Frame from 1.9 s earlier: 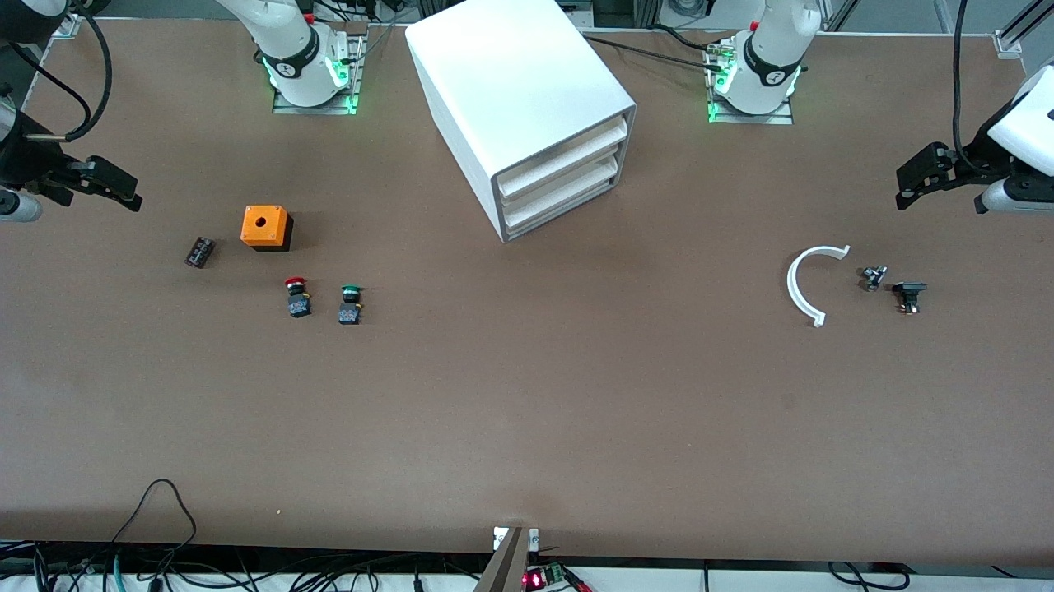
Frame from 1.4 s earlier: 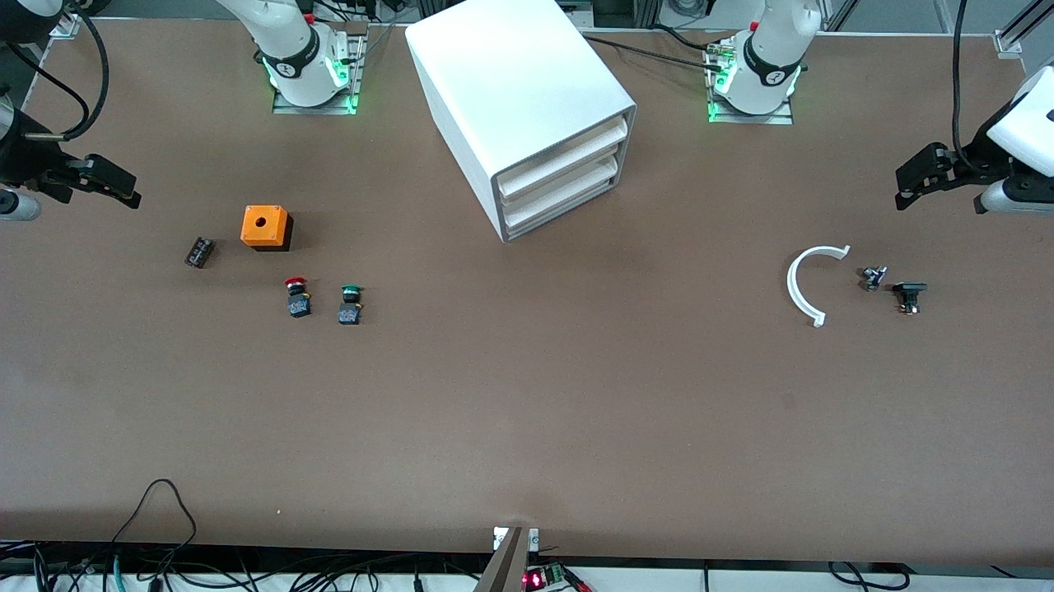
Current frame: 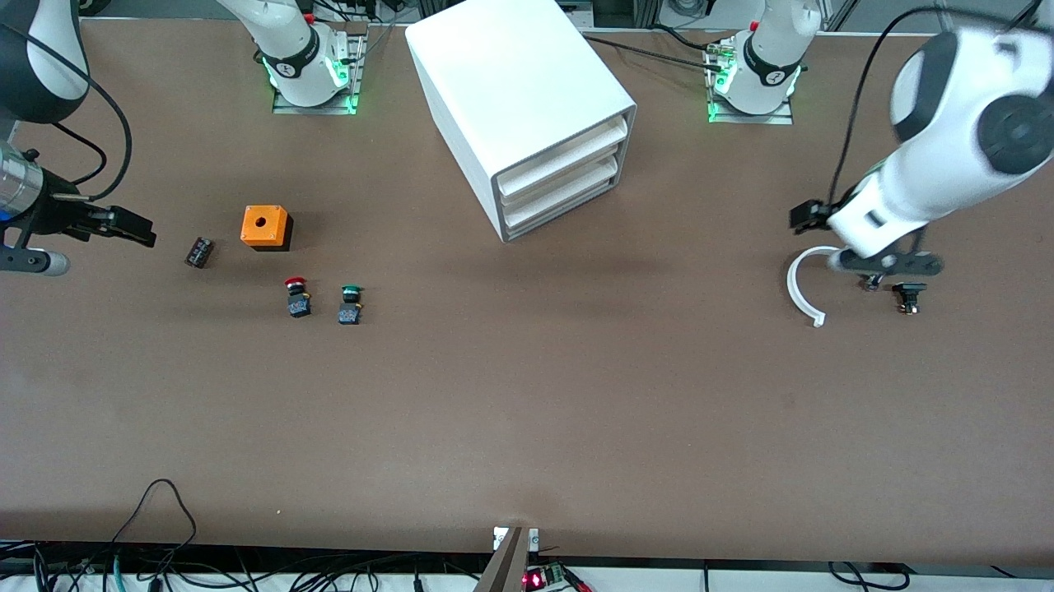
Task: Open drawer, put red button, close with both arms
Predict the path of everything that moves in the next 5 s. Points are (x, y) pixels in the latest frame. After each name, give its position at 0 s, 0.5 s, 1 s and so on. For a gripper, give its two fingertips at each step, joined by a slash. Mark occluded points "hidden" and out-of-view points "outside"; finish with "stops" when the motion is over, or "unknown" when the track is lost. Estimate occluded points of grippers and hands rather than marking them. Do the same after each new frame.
white drawer: (538, 135) (538, 135) (538, 135) (538, 135) (538, 135) (538, 135) (548, 149) (574, 187) (588, 209) stops
robot's left gripper: (797, 229)/(855, 233) (707, 237)/(751, 246) (659, 231)/(689, 245) (599, 196)/(620, 204) (569, 171)/(590, 180) (561, 164)/(579, 171) (567, 174)/(576, 178) (611, 231)/(616, 233) (624, 256)/(642, 259) (676, 283)/(697, 286) (771, 281)/(799, 290)
robot's right gripper: (91, 236)/(151, 242) (129, 272)/(184, 275) (199, 303)/(249, 302) (238, 321)/(284, 313) (258, 318)/(301, 304) (277, 312)/(318, 298) (279, 310)/(319, 295) (282, 308)/(321, 294) (294, 307)/(315, 299) (299, 311)/(316, 304) (289, 335)/(308, 325)

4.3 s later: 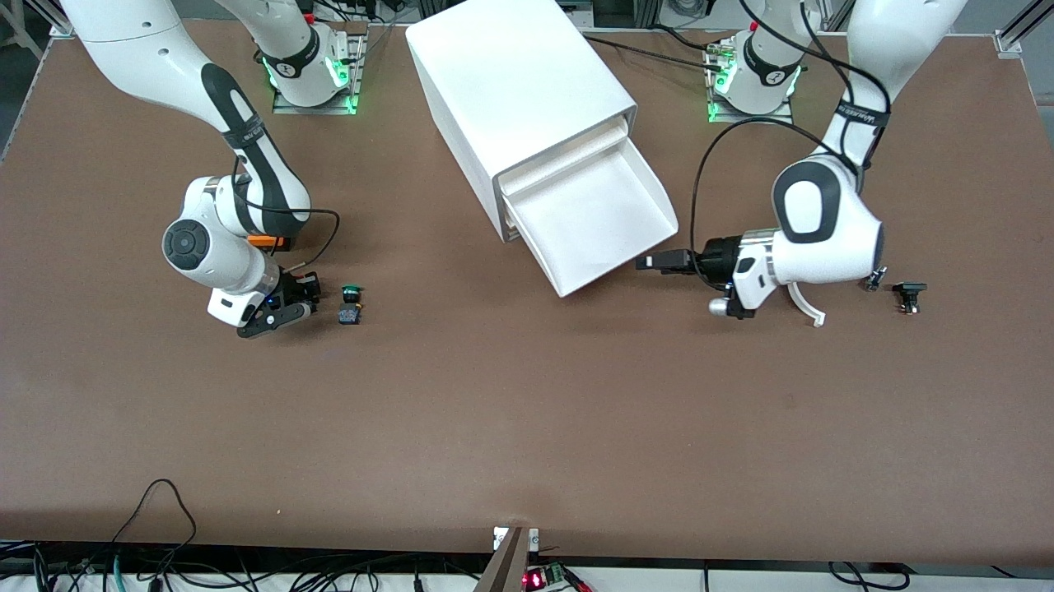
red push button: (298, 298) (298, 308) (356, 313) (456, 288) (552, 244) (573, 229) (579, 224) (582, 221) (584, 217) stops
robot's left gripper: (636, 265)/(659, 270) (734, 293)/(752, 297) (858, 232)/(902, 248) (888, 187)/(955, 181) (910, 185)/(978, 175) (911, 187)/(980, 177) (912, 189)/(983, 184) (917, 190)/(987, 184) (912, 196)/(982, 190) (822, 272)/(880, 267) (682, 309)/(726, 295)
robot's right gripper: (296, 306)/(313, 300) (299, 327)/(317, 319) (336, 337)/(354, 323) (469, 299)/(482, 278) (566, 259)/(571, 238) (588, 235)/(586, 217) (586, 238)/(581, 220) (596, 224)/(590, 206) (601, 230)/(603, 187) (487, 267)/(528, 224) (307, 313)/(365, 298)

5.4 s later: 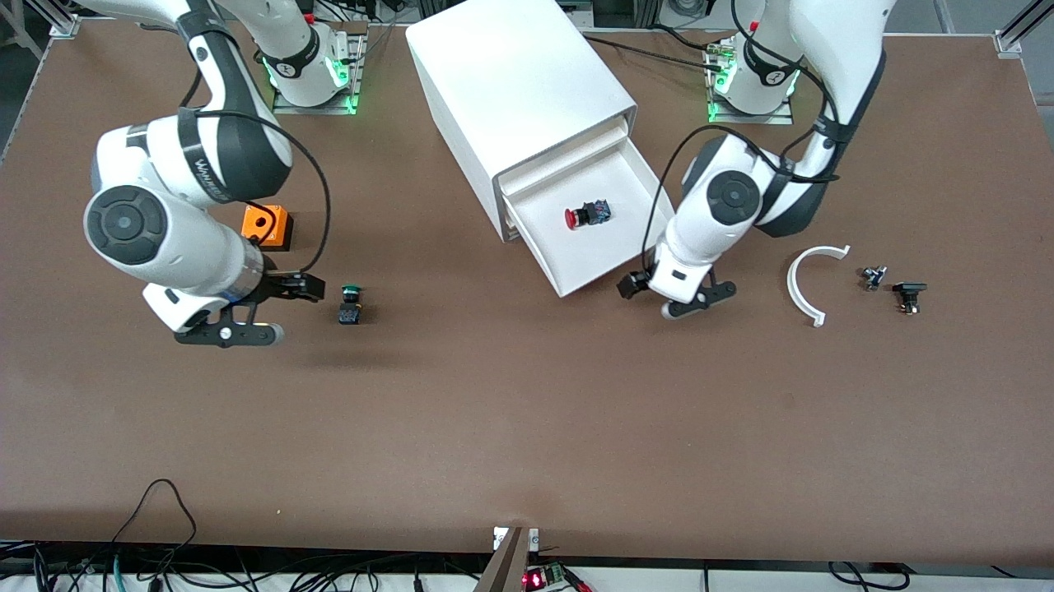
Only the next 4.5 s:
red push button: (586, 214) (559, 173) hidden hidden hidden hidden hidden hidden hidden hidden
white drawer: (590, 212) (556, 163) (550, 153) (544, 144) (538, 135) stops
robot's left gripper: (626, 294)/(666, 279) (575, 229)/(617, 225) (563, 201)/(606, 200) (562, 198)/(605, 197) (596, 232)/(639, 225) (714, 280)/(760, 263) (864, 224)/(923, 209) (928, 182)/(992, 169) stops
robot's right gripper: (257, 295)/(312, 297) (153, 263)/(211, 277) (60, 198)/(124, 218) (52, 175)/(118, 185) (51, 160)/(114, 169) (61, 174)/(126, 180) (63, 175)/(128, 181) (59, 175)/(125, 181) (55, 174)/(121, 181) (48, 174)/(115, 180)

